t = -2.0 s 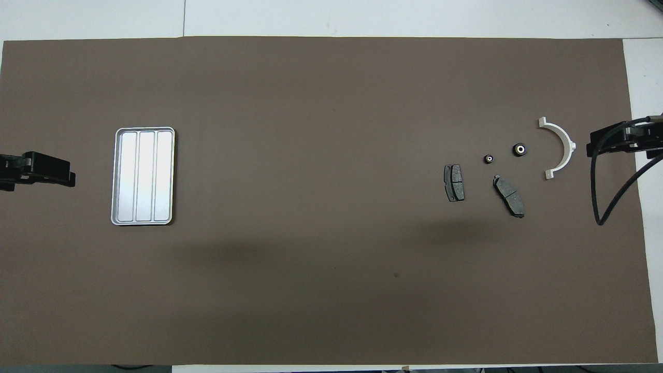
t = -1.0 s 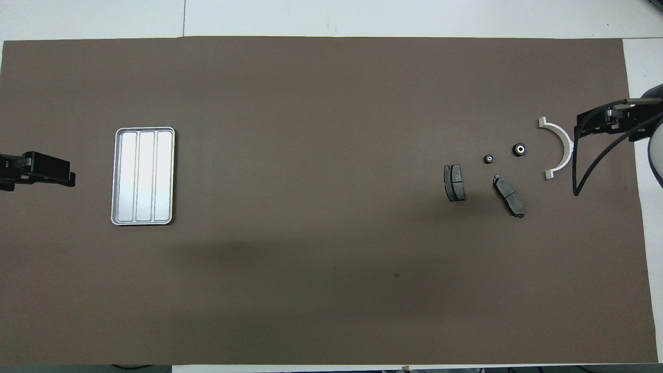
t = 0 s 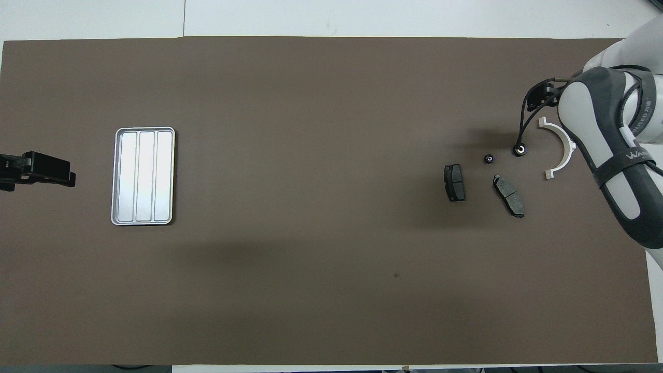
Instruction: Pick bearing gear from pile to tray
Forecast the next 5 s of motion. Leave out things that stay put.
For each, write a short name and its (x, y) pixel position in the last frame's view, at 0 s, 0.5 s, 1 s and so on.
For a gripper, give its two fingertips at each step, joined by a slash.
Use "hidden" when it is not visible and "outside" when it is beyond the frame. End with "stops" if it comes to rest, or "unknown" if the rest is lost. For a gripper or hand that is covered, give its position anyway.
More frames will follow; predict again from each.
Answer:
robot's left gripper: (68, 179)/(10, 184) (68, 179)/(10, 184) (68, 179)/(10, 184) (68, 179)/(10, 184) (69, 179)/(11, 184) (71, 182)/(13, 186) (67, 179)/(8, 184) (69, 178)/(11, 183) (69, 177)/(12, 182) (77, 178)/(21, 183) (107, 183)/(52, 190)
robot's right gripper: (570, 110)/(530, 107) (545, 109)/(510, 107) (536, 120)/(502, 119) (542, 140)/(509, 139) (539, 145)/(506, 144) (538, 147)/(505, 146) (536, 150)/(504, 149) (527, 150)/(511, 150) (527, 147)/(514, 146) (540, 97)/(525, 97) (440, 108)/(424, 107)

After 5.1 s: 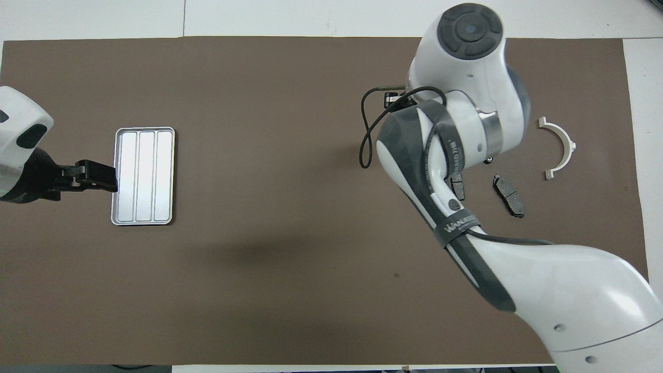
robot's left gripper: (112, 185)/(57, 193) (122, 184)/(70, 196) (127, 184)/(76, 199) (140, 185)/(91, 199) (144, 183)/(96, 199) (160, 181)/(114, 196) (201, 157)/(159, 175) (308, 149)/(273, 170) (344, 148)/(314, 167) (352, 148)/(323, 170) (352, 151)/(325, 172)
robot's right gripper: (420, 115)/(405, 115) (372, 140)/(357, 138) (346, 140)/(332, 135) (345, 153)/(332, 149) (348, 162)/(336, 158) (358, 164)/(327, 153) (419, 122)/(381, 113) (523, 92)/(481, 89) (544, 103)/(503, 102) (522, 126)/(483, 127) (513, 144)/(476, 145)

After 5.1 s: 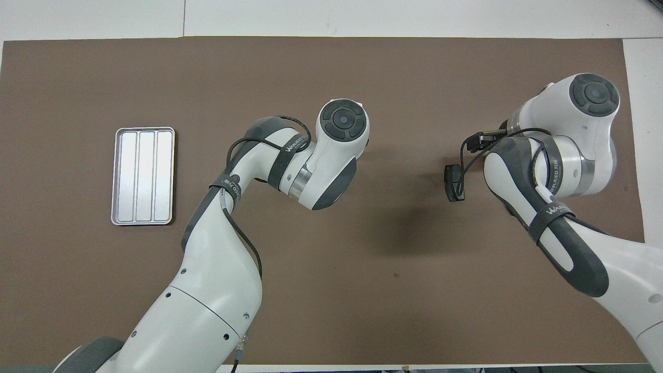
larger black bearing gear: hidden hidden hidden hidden hidden hidden hidden hidden (206, 150) (159, 163) (149, 181)
robot's left gripper: (352, 152)/(325, 172) (353, 157)/(330, 174) (351, 159)/(332, 172) (350, 158)/(333, 171) (347, 154)/(330, 167) (346, 154)/(331, 166) (342, 155)/(332, 163) (290, 141)/(278, 148) (202, 146)/(187, 151) (160, 157)/(145, 159) (159, 180)/(145, 182)
robot's right gripper: (511, 147)/(474, 148) (506, 154)/(470, 156) (505, 155)/(470, 157) (503, 156)/(469, 158) (500, 158)/(471, 160) (495, 159)/(475, 160) (489, 157)/(480, 157) (491, 149)/(482, 149) (482, 118)/(472, 118) (396, 150)/(386, 148) (349, 187)/(339, 184)

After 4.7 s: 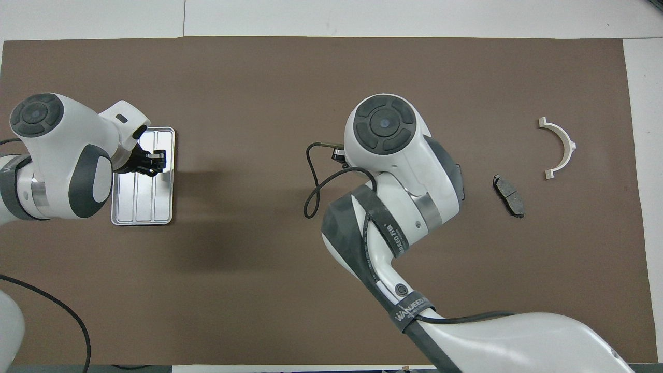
larger black bearing gear: (151, 170) (147, 188) (148, 190) (148, 192) (148, 192) hidden hidden (148, 192) stops
robot's left gripper: (158, 166)/(144, 167) (153, 183)/(139, 185) (154, 188)/(140, 190) (161, 185)/(128, 188) (179, 161)/(142, 166) (217, 159)/(180, 168) (286, 163)/(250, 177) (337, 161)/(305, 176) (334, 159)/(304, 173) (335, 164)/(309, 177) (338, 167)/(312, 181)
robot's right gripper: (373, 166)/(363, 164) (339, 189)/(330, 186) (331, 187)/(322, 183) (327, 185)/(319, 182) (332, 183)/(317, 177) (353, 173)/(323, 162) (452, 113)/(416, 106) (572, 96)/(528, 95) outside/(615, 104) (656, 154)/(595, 152) (640, 155)/(580, 155)

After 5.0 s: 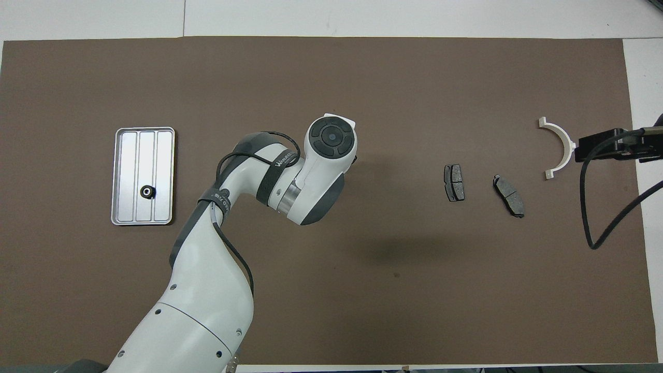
smaller black bearing gear: hidden hidden hidden hidden (196, 140) (151, 143) (138, 150) stops
robot's left gripper: (338, 167)/(312, 180) (334, 172)/(318, 181) (327, 176)/(319, 180) (288, 155)/(279, 160) (198, 131)/(188, 134) (158, 140)/(148, 142) (135, 147)/(126, 149) (140, 150)/(130, 152) (147, 147)/(121, 153) (127, 138)/(87, 146) (69, 167)/(19, 179)
robot's right gripper: (640, 155)/(580, 155) (640, 159)/(580, 158) (641, 159)/(581, 158) (643, 159)/(583, 158) (645, 161)/(584, 158) (647, 162)/(587, 157) (654, 162)/(594, 156) (660, 163)/(599, 156) outside/(608, 156) outside/(606, 158) (658, 169)/(597, 163)

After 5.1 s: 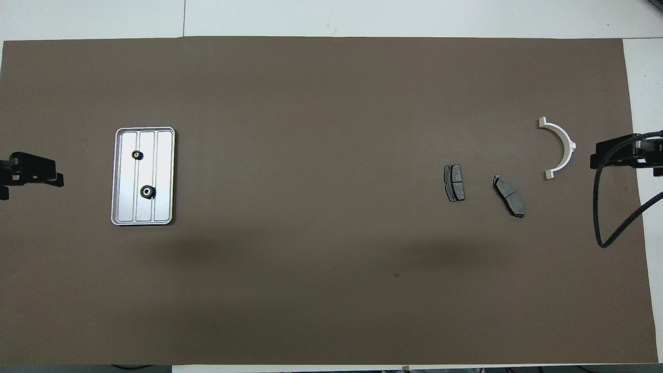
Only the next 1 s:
robot's left gripper: (57, 179)/(5, 192) (67, 175)/(13, 184) (69, 166)/(14, 174)

